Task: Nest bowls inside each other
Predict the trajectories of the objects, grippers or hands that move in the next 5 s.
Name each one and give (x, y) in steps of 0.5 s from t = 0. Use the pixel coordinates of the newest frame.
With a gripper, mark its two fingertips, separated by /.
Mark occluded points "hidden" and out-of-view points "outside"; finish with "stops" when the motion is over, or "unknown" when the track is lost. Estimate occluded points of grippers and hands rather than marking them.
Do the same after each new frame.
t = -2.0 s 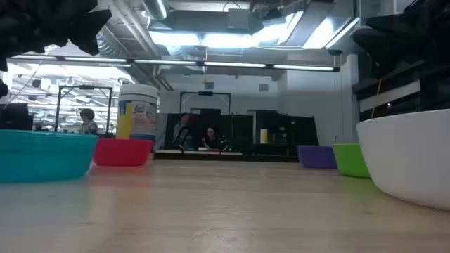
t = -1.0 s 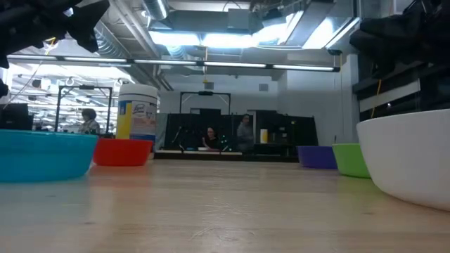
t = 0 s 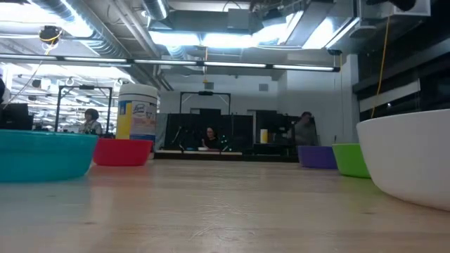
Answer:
purple bowl: (321, 157) (321, 157) (321, 157) (321, 157) (321, 157) (321, 157) (321, 157) (328, 153) (338, 77) (405, 38) (427, 44)
robot's right gripper: outside/(371, 1) (336, 43)/(338, 48) (325, 84)/(328, 89) (319, 126)/(322, 131) (323, 137)/(326, 139) (327, 138)/(334, 142) (331, 154)/(338, 157) (338, 148)/(339, 148) (340, 89)/(340, 89) (432, 60)/(432, 60) outside

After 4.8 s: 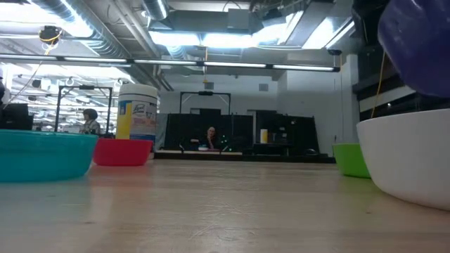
green bowl: (364, 160) (364, 160) (364, 160) (364, 160) (364, 160) (366, 161) (356, 73) (402, 22) (429, 73) hidden hidden
robot's right gripper: outside outside (357, 114)/(363, 117) (339, 127)/(348, 130) (368, 133)/(373, 135) (390, 158)/(394, 159) (351, 86)/(351, 86) (427, 22)/(427, 22) outside outside outside

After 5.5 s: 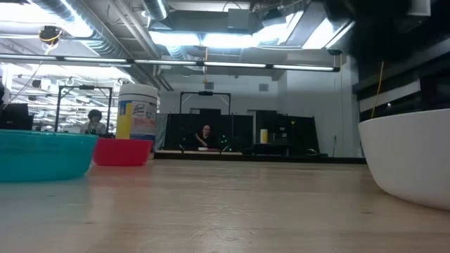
red bowl: (122, 152) (122, 152) (122, 152) (122, 152) (122, 152) (122, 152) (122, 152) (122, 152) (122, 152) (131, 151) (141, 150)
robot's left gripper: outside (131, 52)/(131, 47) (108, 107)/(109, 103) (106, 126)/(108, 122) (130, 131)/(133, 128) (125, 144)/(126, 142) (124, 143)/(124, 143) (157, 121)/(156, 120) (133, 129)/(127, 130) (137, 138)/(130, 138) (152, 144)/(151, 144)
robot's right gripper: (340, 49)/(347, 66) outside outside outside outside outside stops

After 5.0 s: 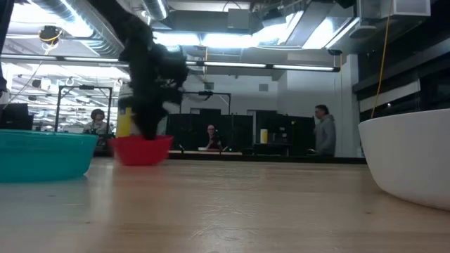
red bowl: (141, 150) (190, 109) (240, 68) (262, 50) (264, 47) (267, 45) (268, 33) (269, 22) hidden hidden hidden
robot's left gripper: (152, 144)/(151, 144) (208, 89)/(208, 89) (244, 49)/(245, 49) (259, 54)/(259, 54) (261, 46)/(261, 46) (254, 42)/(254, 42) (256, 35)/(256, 35) (250, 7)/(253, 7) outside outside outside
robot's right gripper: outside (276, 17)/(279, 23) (277, 27)/(285, 35) (276, 24)/(284, 31) (278, 27)/(285, 33) (278, 27)/(285, 34) (281, 32)/(287, 37) (281, 25)/(281, 26) (303, 28)/(303, 28) outside outside

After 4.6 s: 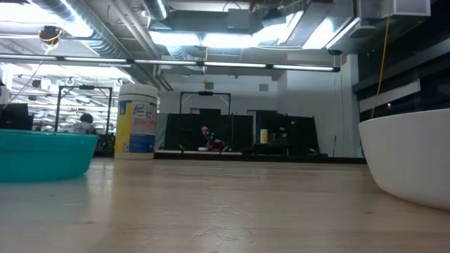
red bowl: hidden hidden (436, 116) (428, 131) (419, 141) stops
teal bowl: (39, 155) (39, 155) (39, 155) (39, 155) (39, 155) (39, 155) (39, 155) (39, 155) (96, 130) (192, 89) (254, 61)
large white bowl: (420, 159) (421, 159) (421, 159) (419, 159) (414, 159) stops
robot's left gripper: outside outside outside outside outside (101, 42)/(100, 41) (87, 89)/(86, 87) (70, 125)/(64, 118) (71, 159)/(67, 155) (201, 92)/(202, 92) (246, 59)/(246, 59)
robot's right gripper: outside outside outside (415, 107)/(413, 120) outside/(324, 38) outside outside outside outside outside (305, 7)/(310, 14)

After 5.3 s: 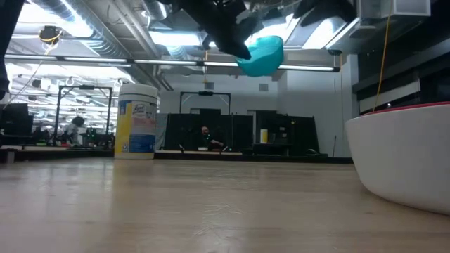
teal bowl: (261, 56) (263, 52) (260, 46) (257, 24) hidden hidden hidden (419, 45) (419, 74) (420, 103) (420, 126)
robot's left gripper: (249, 57)/(249, 57) (253, 53)/(253, 53) (251, 44)/(251, 44) outside outside outside outside outside stops
robot's right gripper: (296, 14)/(302, 22) (277, 23)/(288, 34) (276, 36)/(278, 38) (276, 25)/(276, 25) outside outside (417, 15)/(417, 15) (423, 59)/(423, 59) (423, 105)/(423, 105) (421, 126)/(421, 126) (408, 98)/(402, 114)

